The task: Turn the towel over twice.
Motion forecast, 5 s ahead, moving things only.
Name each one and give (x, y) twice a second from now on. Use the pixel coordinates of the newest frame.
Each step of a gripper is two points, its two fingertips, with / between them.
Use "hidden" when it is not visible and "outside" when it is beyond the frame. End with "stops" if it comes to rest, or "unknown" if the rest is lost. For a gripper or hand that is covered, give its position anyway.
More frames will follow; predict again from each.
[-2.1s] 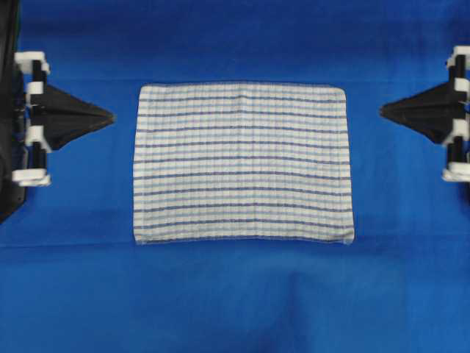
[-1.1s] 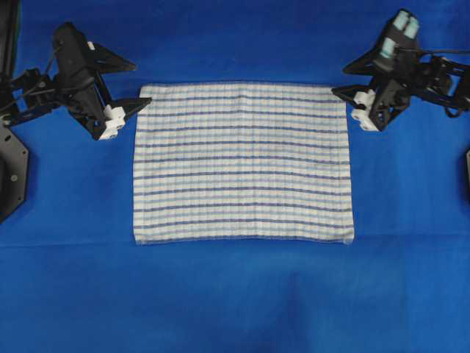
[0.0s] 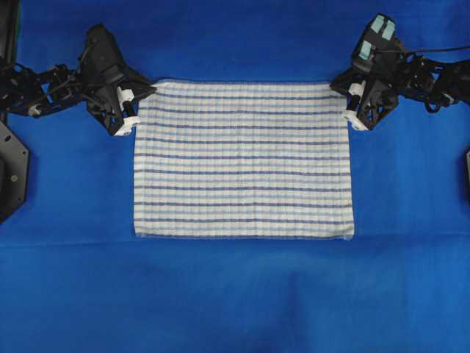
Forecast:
white towel with blue stripes: (243, 160) (247, 111) (249, 43) (248, 21) (248, 64) (247, 107) (247, 144) (246, 154) (246, 158) stops
robot's left gripper: (149, 81)/(151, 84) (155, 29)/(157, 33) outside outside (126, 17)/(129, 22) (140, 126)/(140, 132) (145, 199)/(144, 204) (152, 206)/(151, 210) (157, 188)/(147, 232) (156, 168)/(147, 217) (124, 126)/(118, 180)
robot's right gripper: (333, 91)/(340, 79) (345, 33)/(354, 20) outside outside (367, 36)/(373, 18) (360, 151)/(361, 134) (351, 213)/(350, 196) (349, 217)/(348, 200) (348, 232)/(346, 189) (351, 216)/(346, 169) (380, 173)/(376, 120)

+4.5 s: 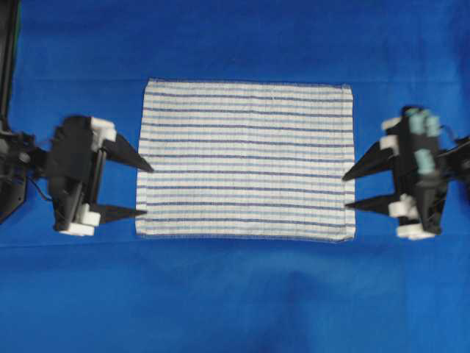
white towel with blue stripes: (246, 160) (246, 160) (246, 160) (246, 160) (246, 160) (246, 158) (246, 148) (248, 93) (248, 29) (246, 8) (248, 57)
robot's left gripper: (156, 169)/(147, 218) (125, 126)/(118, 181) (125, 103)/(126, 154) (140, 74)/(151, 119) (154, 64)/(168, 102) (158, 82)/(162, 91) (156, 82)/(158, 86) (151, 18)/(154, 22) outside outside (146, 42)/(148, 47)
robot's right gripper: (350, 217)/(345, 170) (380, 173)/(376, 120) (362, 143)/(367, 96) (346, 107)/(362, 72) (338, 107)/(354, 76) (338, 99)/(345, 87) (341, 89)/(348, 76) (356, 25)/(366, 11) outside outside (371, 56)/(379, 38)

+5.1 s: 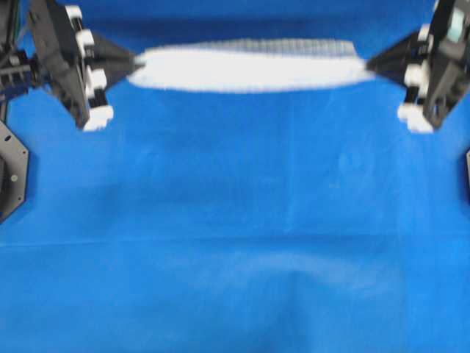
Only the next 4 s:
white towel with blue stripes: (248, 67) (248, 121) (245, 134) (243, 145) (243, 150) stops
robot's left gripper: (148, 63)/(149, 68) (155, 172)/(154, 177) (154, 196)/(153, 201) (157, 200)/(154, 216) (162, 193)/(152, 231) (157, 173)/(147, 217) (111, 135)/(103, 183) (80, 136)/(73, 182) (80, 139)/(74, 183)
robot's right gripper: (366, 80)/(373, 62) (351, 176)/(353, 158) (344, 211)/(345, 194) (341, 222)/(342, 205) (340, 235)/(341, 194) (351, 208)/(350, 159) (410, 164)/(411, 108) (425, 160)/(428, 111) (420, 165)/(422, 120)

